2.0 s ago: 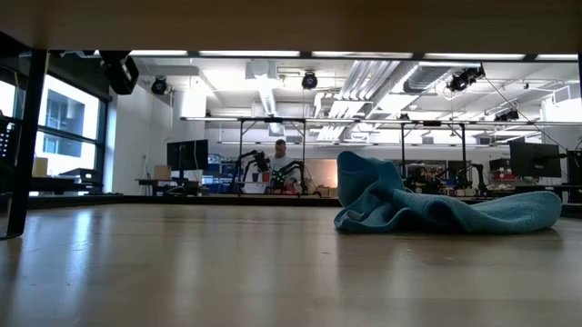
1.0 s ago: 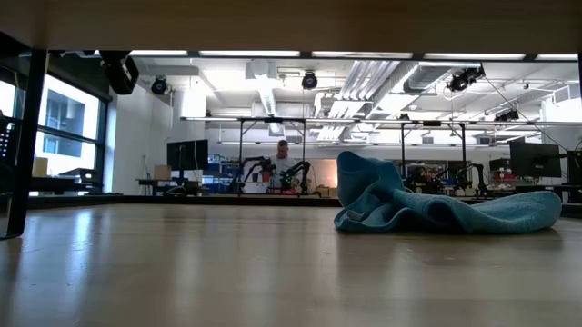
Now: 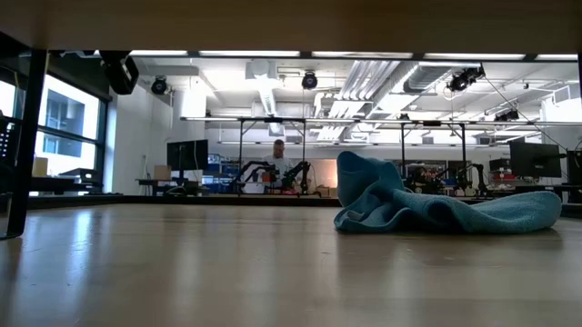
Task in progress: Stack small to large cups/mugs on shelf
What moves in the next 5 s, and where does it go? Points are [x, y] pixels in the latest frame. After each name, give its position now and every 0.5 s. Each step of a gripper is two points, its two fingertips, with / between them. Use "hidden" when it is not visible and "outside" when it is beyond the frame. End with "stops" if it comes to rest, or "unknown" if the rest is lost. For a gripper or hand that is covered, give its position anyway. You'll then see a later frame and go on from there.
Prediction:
robot's left gripper: [168, 21]/[164, 10] [168, 22]/[164, 10] [169, 22]/[165, 11] [170, 18]/[166, 8] [170, 16]/[166, 6] [170, 14]/[166, 3] [174, 13]/[170, 3] [186, 19]/[182, 9] outside outside outside
robot's right gripper: outside outside outside outside outside outside outside outside outside outside/[469, 2] outside

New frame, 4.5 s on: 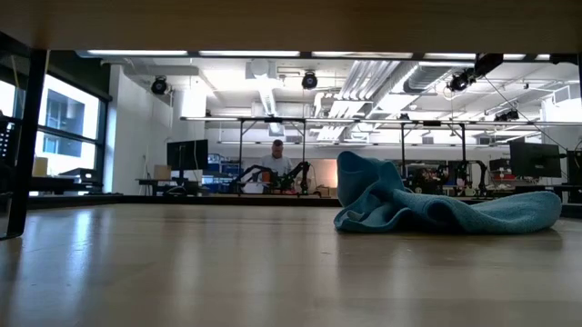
robot's left gripper: outside outside outside outside outside outside outside outside [135, 24]/[126, 15] [136, 46]/[127, 40] [136, 45]/[126, 40]
robot's right gripper: outside/[469, 2] outside outside outside [462, 13]/[458, 19] [450, 61]/[447, 66] [450, 63]/[447, 68] [450, 61]/[447, 66] [451, 55]/[447, 60] [451, 46]/[448, 52] [450, 44]/[447, 50]

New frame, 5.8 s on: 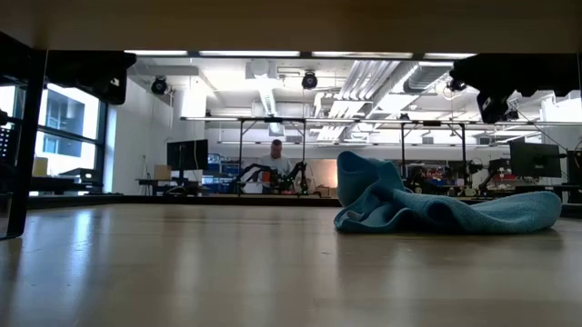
robot's right gripper: [450, 66]/[448, 72] [456, 93]/[453, 98] [457, 96]/[454, 100] [456, 105]/[453, 109] [457, 115]/[453, 117] [457, 116]/[453, 118] [457, 121]/[453, 123] stops

